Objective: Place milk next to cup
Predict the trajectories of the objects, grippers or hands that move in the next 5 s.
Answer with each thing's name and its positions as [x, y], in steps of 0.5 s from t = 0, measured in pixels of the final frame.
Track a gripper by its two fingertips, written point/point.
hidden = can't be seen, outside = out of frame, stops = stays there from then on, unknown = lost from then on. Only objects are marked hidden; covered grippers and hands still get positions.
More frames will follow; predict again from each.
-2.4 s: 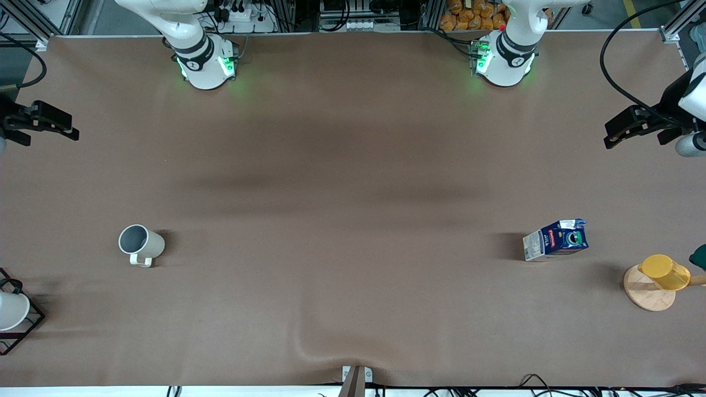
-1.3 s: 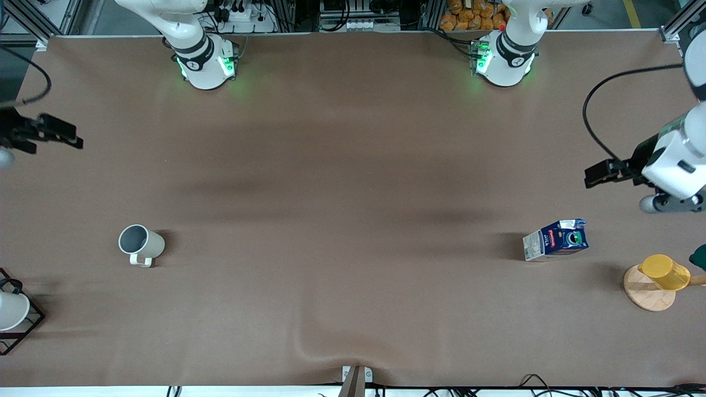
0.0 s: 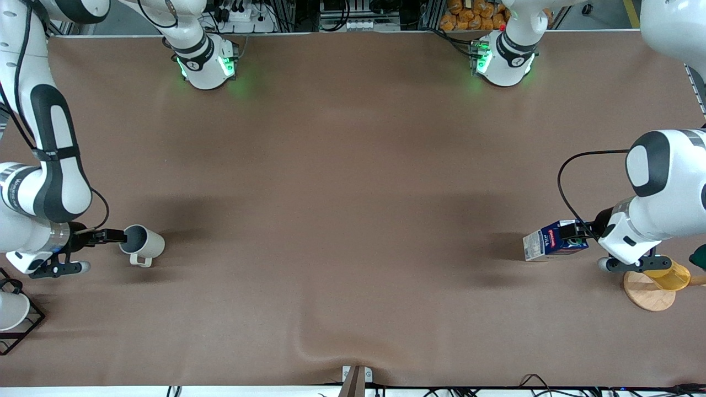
grey mug: [141, 244] [141, 244] [140, 245] [174, 240] [228, 228] [297, 212] [326, 210] stops
blue and white milk carton: [556, 239] [556, 239] [556, 239] [556, 239] [556, 241] [557, 243] [544, 238] [532, 234] [507, 228] [469, 220] [430, 204]
robot's left gripper: [562, 237]/[597, 235] [558, 237]/[592, 235] [556, 237]/[590, 235] [556, 237]/[587, 235] [559, 237]/[580, 236] [563, 239]/[580, 239] [548, 230]/[566, 231] [535, 226]/[553, 227] [535, 226]/[555, 228] [480, 215]/[500, 217] [428, 194]/[448, 194]
robot's right gripper: [94, 243]/[124, 239] [109, 243]/[135, 239] [124, 244]/[128, 244] [139, 244]/[141, 244] [221, 227]/[223, 227] [300, 206]/[302, 206] [315, 208]/[316, 208] [316, 213]/[319, 213] [304, 215]/[328, 215] [298, 211]/[329, 211] [282, 213]/[314, 215]

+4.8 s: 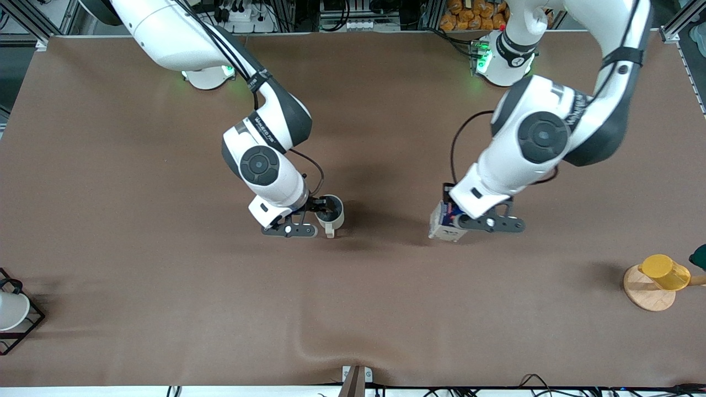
blue and white milk carton: [449, 215] [407, 191] [373, 174] [349, 166] [331, 162] stops
robot's left gripper: [451, 203]/[470, 205] [402, 181]/[420, 179] [354, 153]/[371, 149] [323, 145]/[339, 143] [321, 151]/[337, 149] [324, 155]/[341, 154] [318, 157]/[346, 157] [304, 151]/[339, 152] [414, 141]/[457, 130] [535, 150]/[577, 134] [591, 151]/[638, 145]
robot's right gripper: [293, 211]/[324, 212] [249, 216]/[281, 218] [183, 220]/[215, 219] [150, 213]/[182, 212] [125, 207]/[162, 205] [92, 187]/[133, 183] [46, 144]/[91, 140] [35, 136]/[79, 134] stops

